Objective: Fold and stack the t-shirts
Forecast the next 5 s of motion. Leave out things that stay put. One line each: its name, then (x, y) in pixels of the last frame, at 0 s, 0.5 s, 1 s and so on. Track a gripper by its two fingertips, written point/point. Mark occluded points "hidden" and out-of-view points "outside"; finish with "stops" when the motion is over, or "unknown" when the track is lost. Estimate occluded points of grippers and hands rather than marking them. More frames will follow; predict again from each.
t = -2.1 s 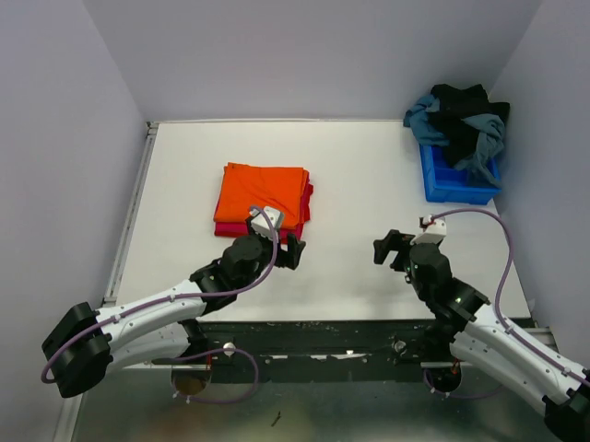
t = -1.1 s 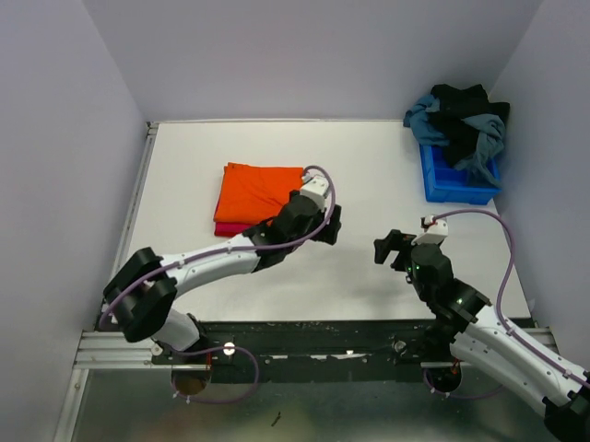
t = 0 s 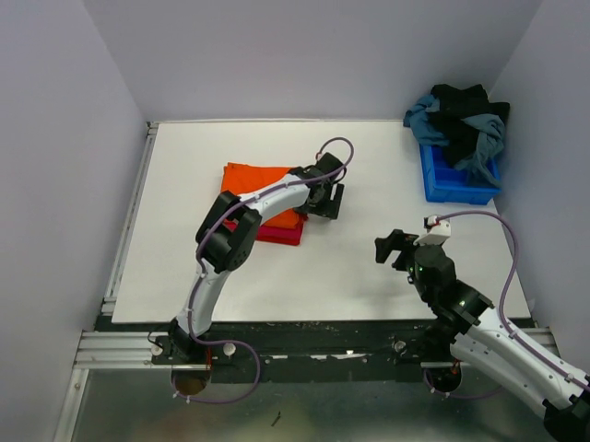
folded orange t-shirt: (262, 195) (221, 191) (182, 189) stops
folded crimson t-shirts: (264, 205) (224, 201) (186, 198) (181, 198) stops
blue plastic bin: (456, 160) (456, 160) (456, 160) (456, 160) (456, 160) (456, 160) (456, 160) (456, 161) (451, 171) (435, 205) (414, 251)
teal t-shirt: (430, 121) (430, 121) (430, 121) (430, 121) (430, 121) (430, 121) (430, 121) (430, 121) (429, 126) (420, 149) (398, 191)
grey-blue t-shirt: (482, 146) (482, 146) (482, 146) (482, 146) (482, 146) (482, 146) (482, 146) (482, 146) (484, 141) (485, 141) (454, 180)
black t-shirt: (462, 117) (462, 117) (462, 117) (462, 117) (462, 117) (462, 117) (462, 117) (461, 118) (458, 125) (443, 156) (418, 208)
robot's left gripper: (304, 212)/(328, 217) (261, 209)/(286, 210) (228, 203)/(252, 199) (221, 203)/(246, 200) (267, 212)/(295, 212) (265, 213)/(293, 213) (267, 210)/(294, 210) (267, 210)/(295, 211) (268, 209)/(296, 210) (276, 216)/(303, 219) (332, 241)/(352, 251)
robot's right gripper: (378, 239)/(406, 242) (378, 238)/(406, 242) (378, 238)/(406, 242) (378, 238)/(405, 242) (384, 187)/(414, 195) (436, 149)/(457, 162) (464, 157)/(481, 168) (483, 157)/(483, 157) (507, 121)/(507, 121) (519, 75)/(519, 75) (466, 110)/(466, 110)

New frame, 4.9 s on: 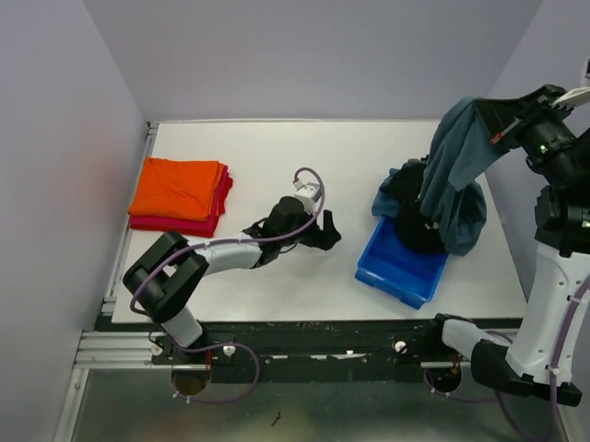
blue plastic bin: (414, 250) (414, 252) (416, 250) (435, 204) (427, 169) (426, 163) stops
teal t-shirt: (399, 191) (396, 192) (403, 190) (416, 149) (405, 110) (355, 144) (355, 144) (359, 143) stops
grey-blue t-shirt: (455, 177) (450, 189) (452, 187) (467, 151) (461, 121) (449, 169) (425, 203) (423, 203) (424, 205) (432, 184) (435, 182)
black t-shirt: (419, 206) (416, 214) (419, 214) (432, 167) (414, 136) (392, 149) (389, 160) (383, 174) (383, 174) (376, 179) (367, 184)
robot's left gripper: (319, 229)/(341, 236) (341, 256)/(361, 267) (370, 258)/(381, 260) (411, 209)/(417, 208) (391, 177)/(395, 175) (389, 179)/(400, 176) (369, 191)/(388, 185) (345, 199)/(368, 195) (358, 191)/(382, 190) (363, 193)/(386, 197) (334, 179)/(357, 180)
robot's right gripper: (478, 100)/(478, 100) (461, 115)/(461, 115) (457, 113)/(457, 113) (461, 99)/(461, 99) (478, 94)/(478, 94) (475, 130)/(476, 131) (455, 148)/(467, 157) (423, 167)/(438, 177) (408, 179)/(409, 179) (447, 108)/(447, 108) (426, 133)/(445, 142)

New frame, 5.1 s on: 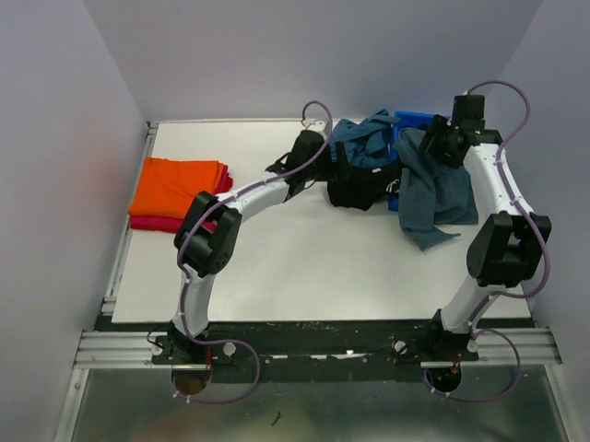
blue plastic bin: (425, 163) (425, 163) (425, 163) (425, 163) (425, 163) (425, 163) (425, 163) (441, 163) (450, 161) (443, 157) (435, 152)
teal t-shirt: (360, 143) (361, 144) (353, 145) (341, 151) (314, 170) (299, 189) (296, 206) (295, 209) (295, 213) (300, 216) (306, 219)
grey-blue t-shirt: (434, 187) (434, 186) (435, 184) (441, 182) (451, 179) (452, 177) (458, 168) (485, 152) (495, 155) (484, 155) (472, 155)
black t-shirt: (366, 185) (364, 186) (368, 182) (399, 156) (413, 142) (405, 150) (403, 150) (419, 156) (430, 153) (421, 146) (412, 140)
robot's left gripper: (328, 171)/(351, 171) (329, 157)/(353, 157) (323, 159)/(323, 159) (308, 160)/(308, 160) (294, 155)/(294, 155) (289, 185)/(289, 185) (280, 191)/(280, 191) (280, 194)/(280, 194) (287, 199)/(287, 199) (308, 212)/(308, 212) (309, 212)/(309, 212)
robot's right gripper: (417, 152)/(437, 161) (384, 178)/(409, 183) (394, 182)/(395, 182) (448, 125)/(448, 125) (435, 160)/(435, 160) (421, 163)/(437, 169) (376, 185)/(394, 187) (398, 179)/(414, 184) (408, 192)/(427, 199) (444, 215)/(458, 226) (435, 185)/(455, 198)

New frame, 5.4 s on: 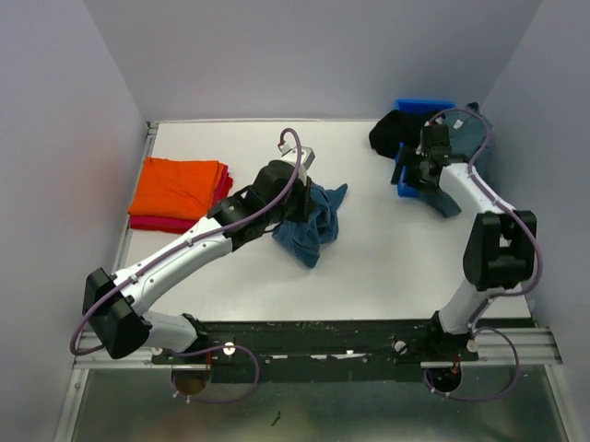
teal t-shirt: (310, 221) (307, 224) (304, 228) (301, 231) (298, 236) (296, 238) (306, 226) (335, 191) (346, 190) (346, 212) (346, 234)
robot's left gripper: (314, 206)/(314, 206) (292, 221)/(292, 221) (282, 224)/(282, 224) (276, 229)/(276, 229) (266, 267)/(266, 267) (269, 263)/(269, 263) (269, 261)/(269, 261) (262, 230)/(289, 232) (265, 225)/(293, 228) (268, 219)/(294, 220) (293, 196)/(315, 197)
robot's right gripper: (395, 182)/(418, 188) (379, 189)/(401, 194) (392, 183)/(413, 191) (406, 186)/(429, 196) (364, 194)/(382, 198) (328, 192)/(343, 196) (324, 196)/(324, 196) (374, 90)/(374, 90) (402, 112)/(402, 112) (419, 192)/(419, 192) (420, 234)/(420, 234)

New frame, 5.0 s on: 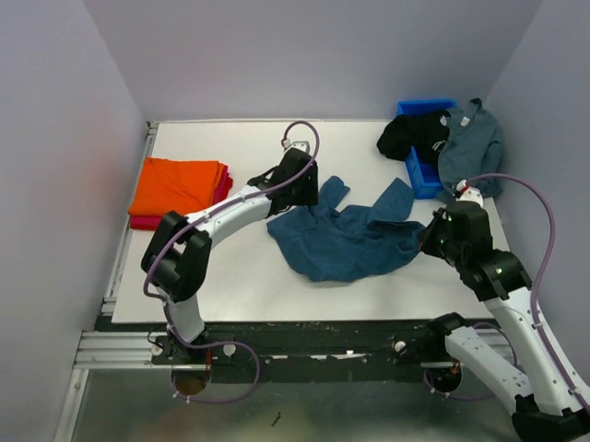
teal t-shirt: (346, 236) (345, 236) (335, 198) (331, 170) (311, 156) (289, 144) (258, 180) (291, 235) (319, 229) (324, 205) (324, 205)
robot's left gripper: (294, 196)/(315, 196) (299, 212)/(299, 212) (251, 141)/(251, 141) (198, 120)/(198, 120) (163, 63)/(163, 63) (181, 34)/(181, 34) (44, 102)/(44, 102) (188, 75)/(188, 75) (262, 118)/(262, 118) (262, 109)/(288, 106) (245, 125)/(272, 118)
robot's right gripper: (420, 234)/(420, 234) (419, 232)/(419, 232) (448, 141)/(448, 141) (468, 107)/(468, 107) (483, 73)/(483, 73) (478, 57)/(478, 57) (510, 145)/(510, 145) (460, 123)/(460, 123) (417, 123)/(417, 123) (400, 114)/(419, 125) (417, 148)/(421, 150)

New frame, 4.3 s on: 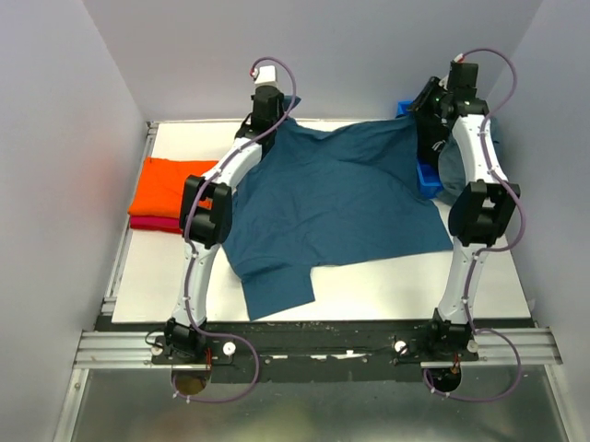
grey-blue t-shirt: (471, 154) (471, 154) (472, 154) (473, 154) (483, 152) stops
black t-shirt: (415, 135) (415, 135) (415, 135) (416, 135) (425, 136) stops
robot's left gripper: (271, 104)/(275, 103) (254, 111)/(281, 108) (249, 172)/(275, 164) (242, 221)/(268, 215) (234, 234)/(260, 226) (229, 234)/(256, 225) (238, 273)/(262, 265) (238, 303)/(258, 297) (246, 315)/(256, 312) (255, 309)/(255, 309) (246, 280)/(246, 280)
robot's right gripper: (407, 109)/(416, 114) (409, 137)/(422, 145) (415, 160)/(416, 161) (419, 167)/(419, 167) (424, 164)/(424, 164) (412, 187)/(414, 189) (409, 223)/(410, 223) (414, 226)/(416, 227) (414, 226)/(416, 227) (416, 226)/(418, 227) (427, 228)/(433, 233)

